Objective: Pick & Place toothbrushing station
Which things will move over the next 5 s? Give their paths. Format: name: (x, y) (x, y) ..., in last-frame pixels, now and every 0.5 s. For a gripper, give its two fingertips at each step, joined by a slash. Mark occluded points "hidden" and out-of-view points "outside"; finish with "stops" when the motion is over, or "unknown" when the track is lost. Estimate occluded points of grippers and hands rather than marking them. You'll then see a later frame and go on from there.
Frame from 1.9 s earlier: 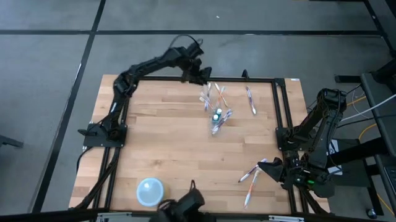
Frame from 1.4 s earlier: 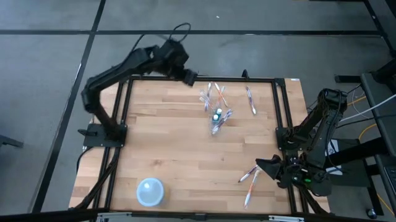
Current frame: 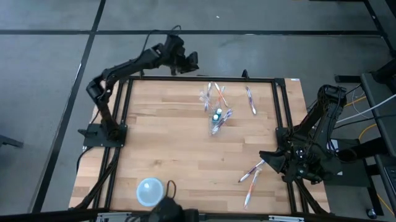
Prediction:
orange and white toothbrush: (208, 101) (208, 101) (208, 101) (208, 101) (207, 101) (205, 101) (202, 101) stops
robot's left gripper: (196, 70)/(199, 69) (205, 78)/(208, 76) (204, 92)/(207, 91) (206, 96)/(210, 95) (211, 96)/(214, 94) (213, 101)/(216, 99) (204, 82)/(207, 83) (183, 83)/(187, 85) (163, 68)/(168, 70) (159, 73)/(163, 76) (167, 66)/(169, 73)
robot's right gripper: (261, 155)/(260, 152) (261, 155)/(260, 152) (261, 154)/(260, 151) (261, 153)/(260, 151) (261, 153)/(260, 150) (261, 154)/(260, 151) (263, 140)/(262, 137) (261, 128)/(260, 126) (276, 97)/(276, 95) (277, 108)/(276, 101) (266, 99)/(265, 91)

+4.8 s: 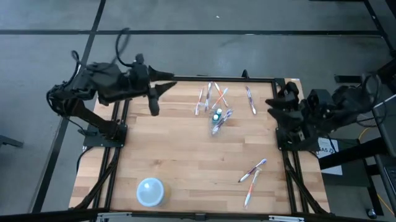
robot's left gripper: (174, 75)/(176, 81) (155, 57)/(158, 63) (163, 67)/(166, 69) (161, 74)/(163, 75) (162, 77)/(164, 78) (163, 78)/(165, 80) (163, 79)/(164, 81) (163, 83)/(163, 85) (161, 84)/(161, 86) (160, 84)/(159, 86) (158, 82)/(157, 84)
robot's right gripper: (268, 108)/(266, 99) (258, 91)/(261, 85) (239, 80)/(243, 77) (212, 75)/(216, 75) (211, 79)/(215, 80) (208, 76)/(213, 77) (207, 81)/(211, 81) (210, 87)/(211, 88) (211, 93)/(216, 94) (207, 92)/(212, 94) (206, 92)/(209, 93)

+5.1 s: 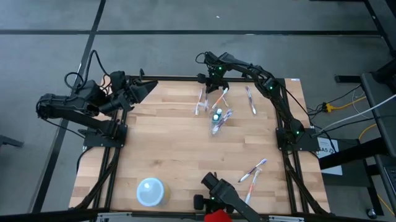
purple and white toothbrush: (207, 97) (206, 93) (206, 75) (210, 104) hidden (218, 117) (218, 120) (216, 124) (213, 125) (209, 123) (209, 123)
robot's left gripper: (158, 81)/(157, 83) (158, 81)/(157, 83) (162, 84)/(161, 87) (161, 86)/(161, 89) (161, 91)/(160, 94) (161, 91)/(160, 94) (164, 92)/(164, 95) stops
robot's right gripper: (207, 93)/(208, 93) (207, 89)/(207, 89) (206, 72)/(206, 72) (209, 95)/(209, 95) (212, 107)/(212, 107) (218, 113)/(218, 113) (220, 120)/(220, 120) (215, 130)/(216, 129) (211, 128)/(214, 126) (219, 106)/(223, 103) (260, 79)/(264, 78)

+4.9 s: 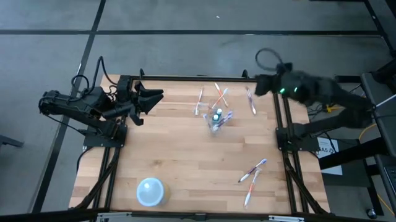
purple and white toothbrush: (251, 100) (251, 100) (251, 100) (251, 100) (248, 99) (245, 94) (236, 95) (217, 101) (210, 104) (210, 106) (209, 107)
robot's left gripper: (164, 91)/(164, 95) (163, 90)/(163, 95) (162, 91)/(161, 95) (162, 91)/(161, 95) (161, 90)/(161, 94) (164, 91)/(165, 95) (175, 95)/(177, 102) (189, 92)/(191, 100) (204, 100)/(206, 108) (207, 103)/(209, 111) (209, 102)/(210, 110)
robot's right gripper: (255, 77)/(260, 76) (254, 100)/(259, 98) (258, 102)/(263, 101) (253, 105)/(257, 104) (251, 107)/(251, 106) (246, 100)/(246, 100) (239, 100)/(239, 100) (221, 102)/(221, 102) (215, 107)/(215, 107) (214, 109)/(214, 109) (213, 110)/(213, 110)

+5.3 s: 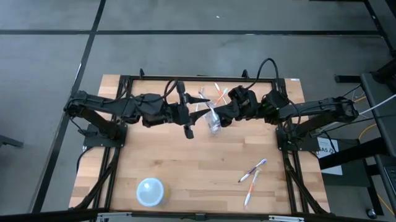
purple and white toothbrush: (209, 107) (211, 109) (213, 106) (209, 91) (202, 72) (202, 88) (212, 114) (217, 123) (219, 124) (221, 126) (225, 134)
robot's left gripper: (210, 100)/(211, 108) (212, 100)/(213, 107) (214, 100)/(214, 101) (210, 92)/(210, 92) (207, 69)/(208, 70) (200, 83)/(200, 84) (218, 118)/(218, 119) (225, 121)/(225, 121) (223, 122)/(224, 124) (223, 119)/(225, 126) (224, 124)/(224, 129)
robot's right gripper: (213, 110)/(213, 110) (214, 110)/(214, 110) (217, 104)/(216, 105) (223, 99)/(217, 101) (212, 123)/(209, 123) (235, 122)/(234, 121) (238, 120)/(237, 121) (241, 120)/(241, 121) (245, 122)/(244, 123) (249, 122)/(248, 123) (250, 122)/(249, 122)

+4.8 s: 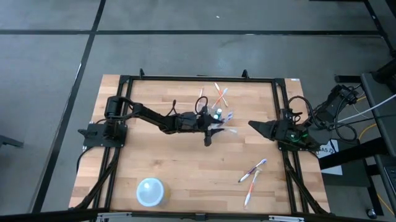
purple and white toothbrush: (224, 129) (228, 141) (236, 146) (236, 146) (236, 146) (236, 146) (236, 146) (235, 146) hidden (236, 144) (236, 144)
orange and white toothbrush: (252, 188) (252, 188) (252, 188) (252, 188) (252, 188) (252, 188) (250, 187) (243, 182) hidden (221, 109) (218, 89)
purple and white toothbrush: (252, 171) (252, 171) (252, 171) (252, 171) (252, 171) (252, 171) (251, 170) (243, 165) hidden (240, 159) (240, 159)
robot's left gripper: (223, 123)/(224, 129) (225, 128)/(225, 133) (223, 141)/(222, 147) (210, 106)/(211, 112) (188, 90)/(190, 96) (180, 100)/(181, 107) (177, 103)/(178, 110) (176, 101)/(178, 107) (176, 99)/(177, 105) (174, 99)/(176, 105) (172, 96)/(175, 102)
robot's right gripper: (250, 122)/(249, 123) (250, 121)/(249, 121) (250, 120)/(249, 121) (250, 164)/(254, 163) (245, 182)/(251, 183) (251, 183)/(256, 183) (253, 183)/(257, 183) (237, 170)/(237, 170) (213, 137)/(214, 137) (221, 92)/(221, 92) (217, 81)/(217, 81)

